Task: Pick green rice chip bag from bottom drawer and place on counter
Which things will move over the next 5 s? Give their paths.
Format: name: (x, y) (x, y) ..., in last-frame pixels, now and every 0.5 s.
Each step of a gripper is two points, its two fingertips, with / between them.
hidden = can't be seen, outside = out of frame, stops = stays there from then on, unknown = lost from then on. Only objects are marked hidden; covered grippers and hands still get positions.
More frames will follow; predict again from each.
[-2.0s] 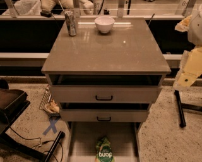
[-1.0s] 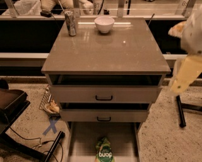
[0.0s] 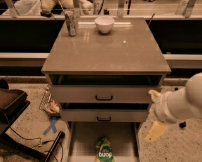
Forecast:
robot gripper: (147, 140)/(150, 92) (136, 146)/(143, 100) (133, 146)/(143, 102) (125, 148)/(136, 108) (118, 153)/(130, 120) (114, 157)/(128, 128) (111, 159)/(126, 131) (109, 161)/(124, 137) (107, 161)/(122, 142) (103, 161)/(119, 143) (99, 161)/(114, 143)

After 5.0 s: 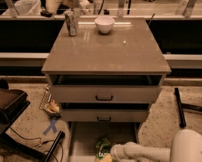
green rice chip bag: (104, 151) (104, 151) (102, 153) (100, 154) (100, 155) (103, 155) (112, 151) (116, 146) (120, 143) (122, 143) (128, 142)
robot gripper: (99, 161)/(114, 143) (95, 161)/(105, 146) (94, 159)/(99, 151) (95, 159)/(96, 154) (95, 159)/(97, 155) (98, 157)/(100, 153) (106, 151)/(108, 147) (112, 146)/(113, 143) (115, 144)/(117, 140) (116, 143)/(118, 139) (122, 141)/(124, 137)

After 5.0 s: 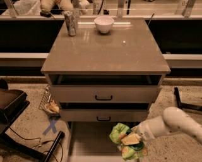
green rice chip bag: (128, 142) (137, 130) (140, 124) (139, 114) (139, 89) (139, 65) (135, 44) (124, 29) (124, 19) (122, 19) (126, 29)
robot gripper: (122, 141)/(124, 137) (130, 130)/(132, 125) (134, 124)/(135, 119) (133, 114)/(135, 109) (133, 89)/(135, 84) (133, 65)/(134, 60) (129, 43)/(130, 39) (118, 28)/(120, 23) (119, 16)/(121, 11) (116, 17)/(118, 12) (114, 19)/(120, 10)

